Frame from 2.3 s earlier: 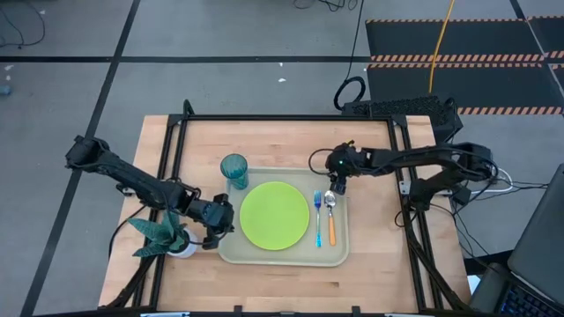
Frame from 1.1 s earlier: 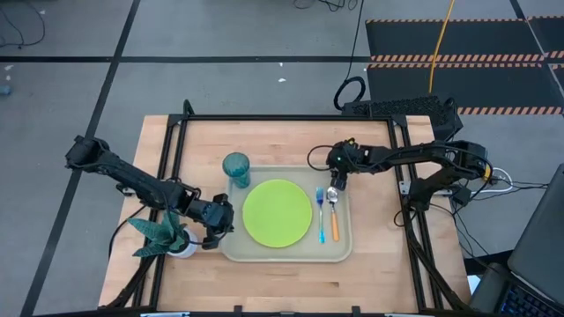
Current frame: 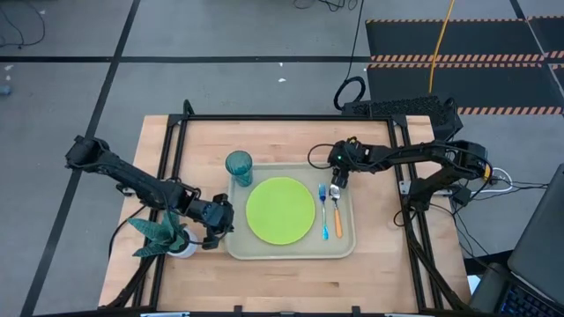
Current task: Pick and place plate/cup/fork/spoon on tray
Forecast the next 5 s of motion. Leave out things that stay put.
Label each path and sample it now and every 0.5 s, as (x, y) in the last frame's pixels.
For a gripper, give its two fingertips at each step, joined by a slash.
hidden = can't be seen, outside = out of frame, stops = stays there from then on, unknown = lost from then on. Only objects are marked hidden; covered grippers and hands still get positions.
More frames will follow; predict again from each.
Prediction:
robot's left gripper: (234, 229)/(233, 232) (238, 218)/(238, 220) (229, 186)/(229, 189) (229, 200)/(229, 202) (232, 204)/(232, 206) (233, 203)/(233, 206) (231, 207)/(231, 209) (230, 216)/(229, 218) stops
robot's right gripper: (332, 166)/(336, 156) (330, 161)/(334, 150) (335, 166)/(339, 154) (343, 169)/(347, 159) (343, 171)/(347, 160) (351, 177)/(356, 168) (344, 208)/(345, 197) (328, 235)/(326, 223) (310, 257)/(308, 243) (297, 269)/(295, 254) (297, 261)/(298, 247)

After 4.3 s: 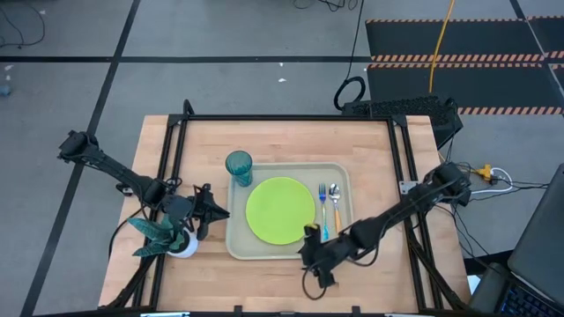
robot's left gripper: (230, 215)/(230, 217) (230, 215)/(230, 217) (229, 217)/(229, 220) (229, 219)/(229, 221) (229, 220)/(228, 222) (227, 223)/(227, 226) (228, 239)/(227, 241) (229, 227)/(229, 230) (234, 233)/(234, 236) (239, 263)/(239, 266) (247, 266)/(247, 269)
robot's right gripper: (301, 267)/(298, 253) (300, 264)/(299, 251) (296, 263)/(296, 249) (279, 273)/(278, 258) (275, 266)/(274, 252) (274, 264)/(273, 250) (279, 261)/(278, 247) (276, 264)/(275, 251) (279, 259)/(279, 246) (289, 267)/(289, 253) (294, 273)/(293, 259)

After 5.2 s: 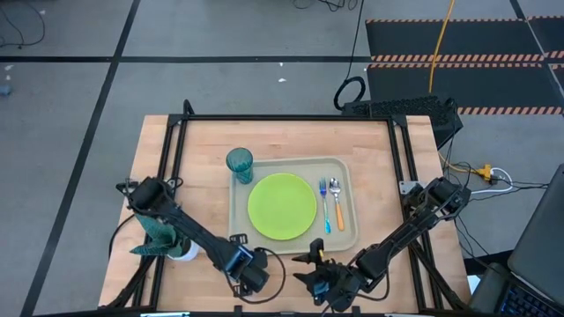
robot's left gripper: (246, 266)/(246, 268) (244, 258)/(244, 261) (243, 254)/(243, 256) (249, 264)/(249, 267) (242, 258)/(242, 260) (243, 255)/(243, 257) (239, 250)/(239, 253) (241, 252)/(241, 255) (255, 254)/(255, 257) (254, 246)/(255, 249) (261, 238)/(262, 241)
robot's right gripper: (294, 273)/(293, 259) (294, 274)/(294, 259) (294, 274)/(294, 259) (294, 274)/(294, 259) (294, 274)/(294, 259) (294, 274)/(294, 259) (294, 274)/(294, 259) (294, 274)/(294, 259) (303, 275)/(304, 258) (336, 254)/(339, 240) (335, 259)/(338, 245)

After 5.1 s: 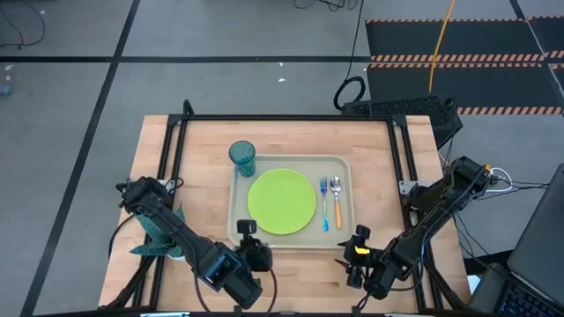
robot's left gripper: (266, 242)/(267, 245) (260, 222)/(261, 226) (240, 198)/(241, 201) (232, 189)/(232, 192) (220, 183)/(220, 186) (219, 185)/(219, 186) (220, 188)/(220, 189) stops
robot's right gripper: (335, 259)/(338, 245) (330, 263)/(330, 247) (328, 248)/(329, 232) (320, 232)/(323, 217) (336, 208)/(336, 206) (341, 202)/(341, 202) (344, 203)/(344, 203) (345, 204)/(345, 204) (344, 197)/(344, 197) (343, 194)/(343, 194) (357, 189)/(357, 189)

